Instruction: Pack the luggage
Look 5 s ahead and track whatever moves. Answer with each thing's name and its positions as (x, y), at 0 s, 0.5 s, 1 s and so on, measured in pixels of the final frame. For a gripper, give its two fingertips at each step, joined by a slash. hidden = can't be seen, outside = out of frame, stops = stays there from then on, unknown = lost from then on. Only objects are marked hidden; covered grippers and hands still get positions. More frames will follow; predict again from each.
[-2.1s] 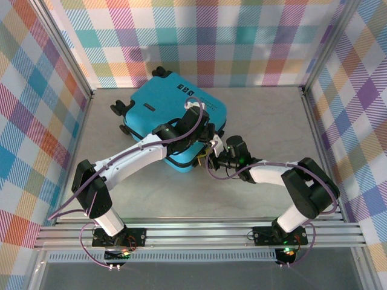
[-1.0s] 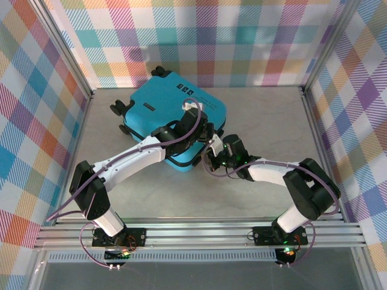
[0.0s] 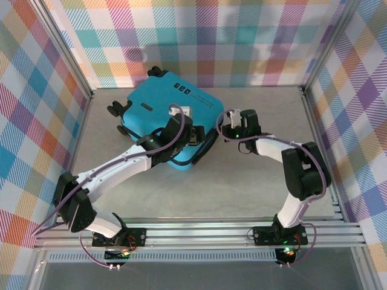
turquoise hard-shell suitcase: (172, 118) (158, 125) (158, 126) (158, 127) (156, 127) (154, 126) (153, 126) (153, 126) (154, 121) (155, 117) (153, 117)
robot's left gripper: (184, 129)/(199, 130) (144, 134)/(159, 131) (164, 123)/(180, 123) (171, 125)/(186, 125) (172, 125)/(186, 125) (171, 126)/(185, 125) (144, 133)/(165, 131) (103, 145)/(122, 136) (108, 135)/(125, 125) (110, 115)/(127, 107) (141, 115)/(159, 111)
robot's right gripper: (223, 128)/(223, 128) (206, 153)/(206, 152) (202, 158)/(202, 157) (206, 154)/(207, 154) (211, 143)/(211, 143) (204, 133)/(204, 133) (203, 132)/(203, 131) (203, 132)/(203, 132) (204, 136)/(204, 136) (193, 149)/(193, 149) (191, 150)/(192, 150)

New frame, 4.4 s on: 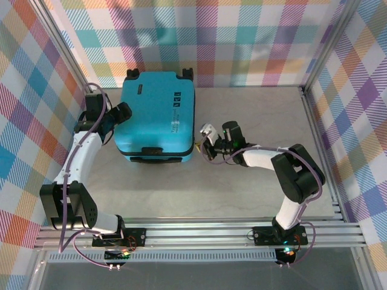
turquoise hard-shell suitcase: (155, 117) (153, 117) (151, 117) (151, 117) (151, 117) (150, 117) (161, 114) (190, 109) (202, 107) stops
robot's left gripper: (110, 119)/(126, 110) (140, 112)/(158, 108) (140, 115)/(157, 111) (136, 118)/(154, 114) (103, 116)/(125, 108) (106, 121)/(125, 113) (114, 116)/(132, 109) (153, 109)/(171, 105) (168, 106)/(186, 103) (156, 93)/(178, 90) (107, 120)/(127, 110)
robot's right gripper: (196, 146)/(196, 146) (191, 151)/(191, 151) (192, 141)/(192, 141) (203, 132)/(209, 128) (199, 129)/(211, 123) (178, 113)/(193, 111) (173, 111)/(187, 110) (209, 107)/(224, 108) (224, 103)/(239, 106) (233, 92)/(250, 95) (278, 110)/(301, 115)

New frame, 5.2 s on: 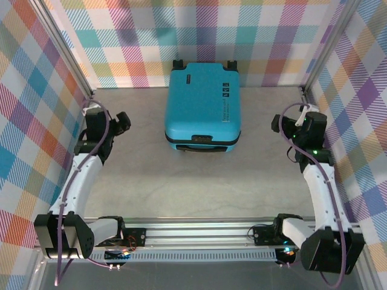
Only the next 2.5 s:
robot's left gripper: (101, 128)/(122, 117) (109, 149)/(129, 142) (120, 148)/(139, 144) (122, 143)/(142, 141) stops
robot's right gripper: (279, 118)/(301, 125) (276, 128)/(296, 135) (272, 131)/(291, 136) (265, 137)/(285, 140) (258, 143)/(277, 143) (253, 138)/(272, 137)

